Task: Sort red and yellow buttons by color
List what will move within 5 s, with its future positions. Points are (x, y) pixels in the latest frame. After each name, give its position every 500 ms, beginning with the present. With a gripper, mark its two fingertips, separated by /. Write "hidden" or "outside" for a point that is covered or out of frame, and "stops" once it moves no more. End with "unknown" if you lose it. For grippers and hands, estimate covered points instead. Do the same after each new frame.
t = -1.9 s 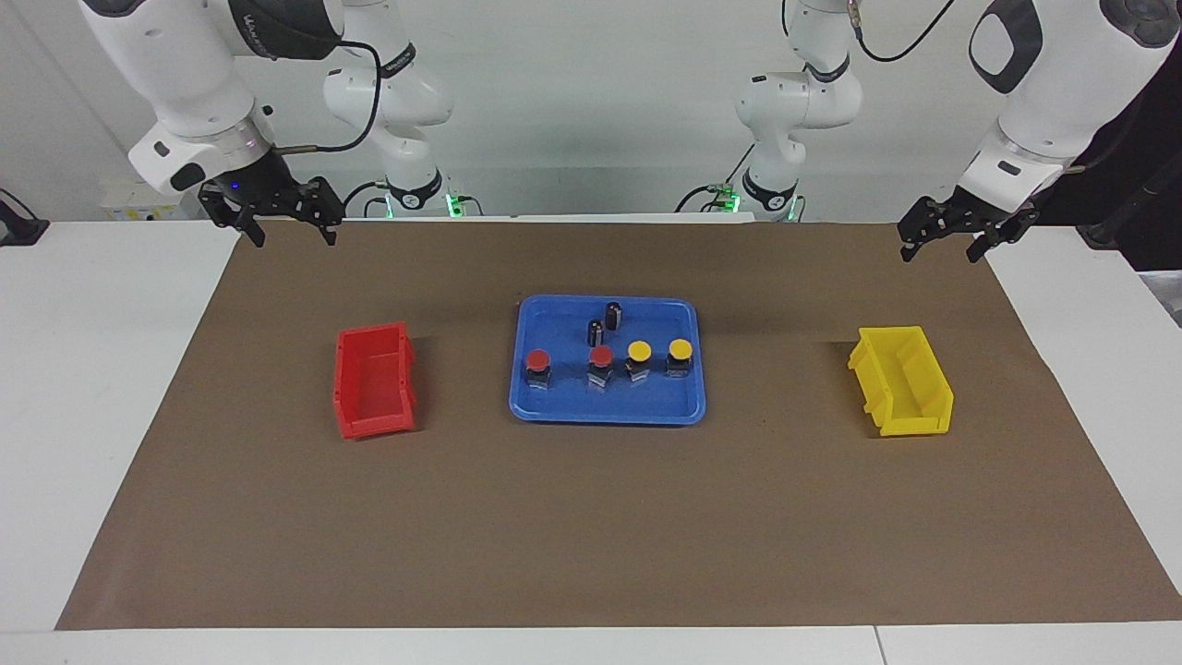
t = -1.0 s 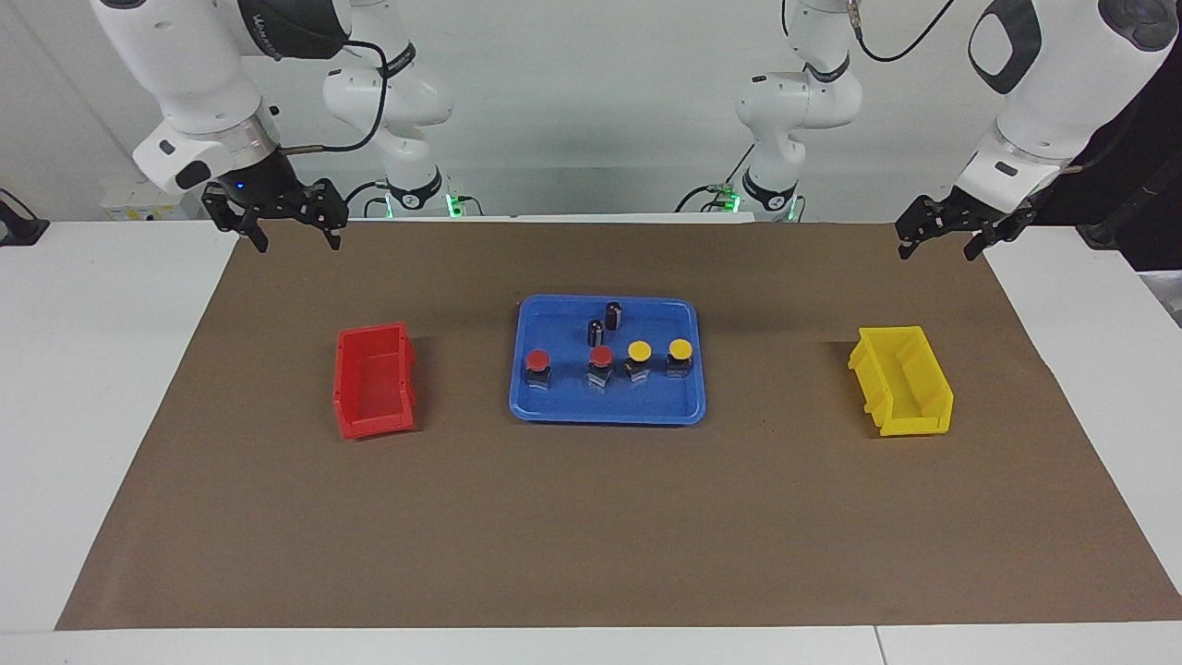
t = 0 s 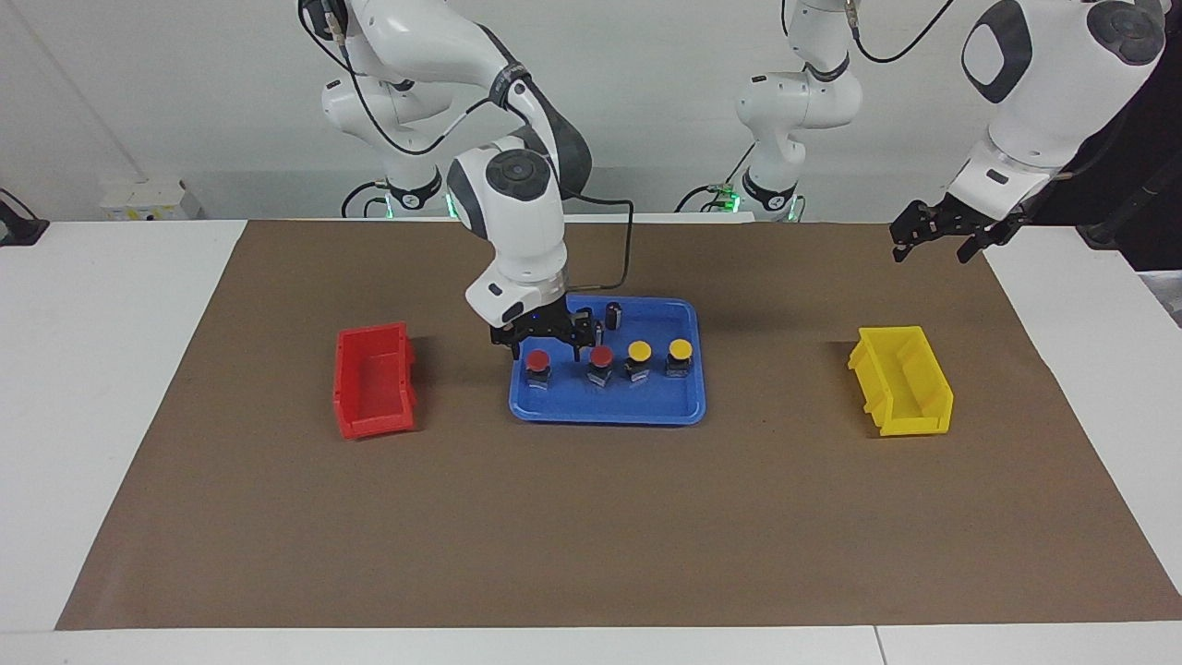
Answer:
red push button: (537, 368) (537, 368) (537, 367) (502, 353) (361, 338) (353, 354) (373, 364) stops
yellow push button: (680, 358) (680, 358) (680, 358) (680, 358) (680, 358) (680, 358) (680, 358) (682, 356) (710, 342) (889, 342) (913, 358)
robot's left gripper: (901, 258)/(961, 258) (902, 261)/(962, 261) (900, 264)/(959, 264) (902, 266)/(962, 267) (763, 308)/(820, 304) (679, 350)/(723, 345) (663, 351)/(704, 348) (667, 356)/(696, 353) (688, 334)/(711, 330) (891, 334)/(916, 332) (929, 352)/(953, 351)
robot's right gripper: (517, 356)/(573, 358) (514, 360)/(566, 362) (521, 364)/(555, 365) (495, 351)/(520, 352) (336, 327)/(362, 325) (338, 349)/(362, 346) (359, 360)/(382, 356) (354, 361)/(380, 357) (339, 339)/(381, 334) (502, 331)/(546, 333) (579, 356)/(621, 359)

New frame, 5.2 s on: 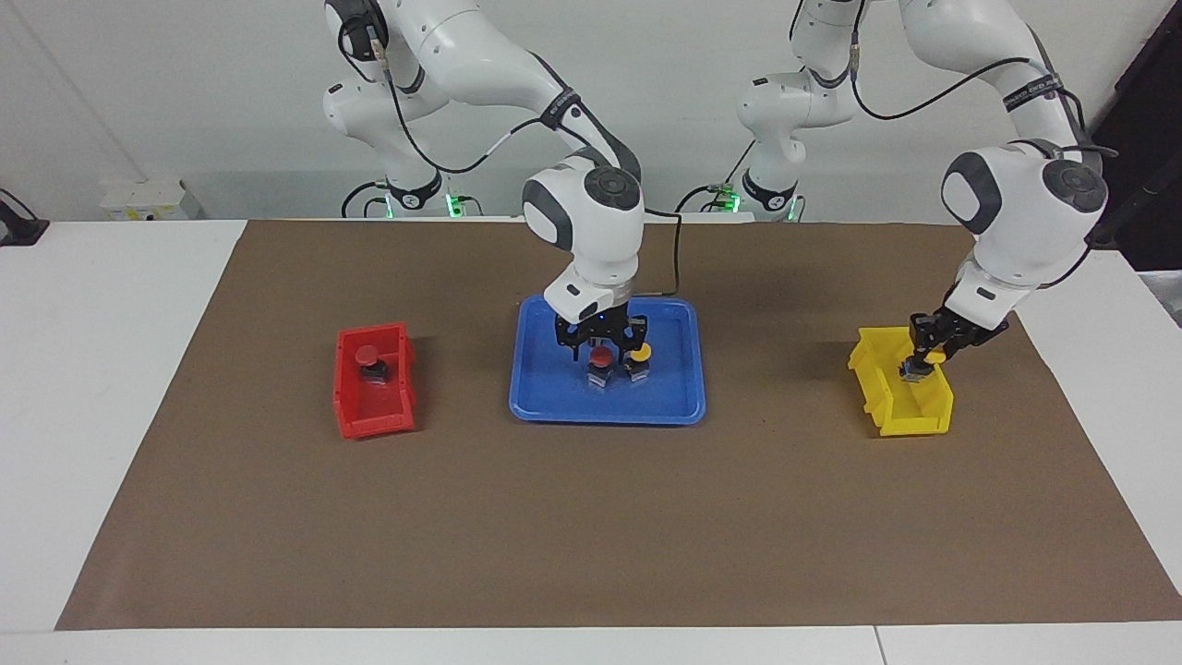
red push button: (600, 368) (599, 368) (551, 364) (404, 356) (367, 378) (371, 384) (378, 389) stops
yellow push button: (922, 364) (899, 366) stops
yellow push button: (637, 360) (637, 360) (637, 360) (637, 360) (637, 360) (647, 353) (662, 341) (824, 330) (923, 361) (927, 391) (918, 401)
robot's left gripper: (920, 359)/(943, 358) (893, 363)/(915, 362) (891, 359)/(930, 358) (791, 333)/(846, 328) (626, 346)/(675, 342) (612, 363)/(653, 359) (630, 362)/(647, 359) (795, 320)/(816, 318) (945, 356)/(966, 355) (913, 397)/(932, 398) (900, 402)/(929, 403)
robot's right gripper: (577, 359)/(618, 362) (584, 361)/(617, 363) (555, 366)/(578, 368) (360, 343)/(387, 342) (354, 375)/(379, 371) (357, 382)/(381, 378) (361, 386)/(387, 382) (318, 346)/(369, 339) (260, 250)/(327, 244) (235, 236)/(304, 232) (235, 238)/(303, 234)

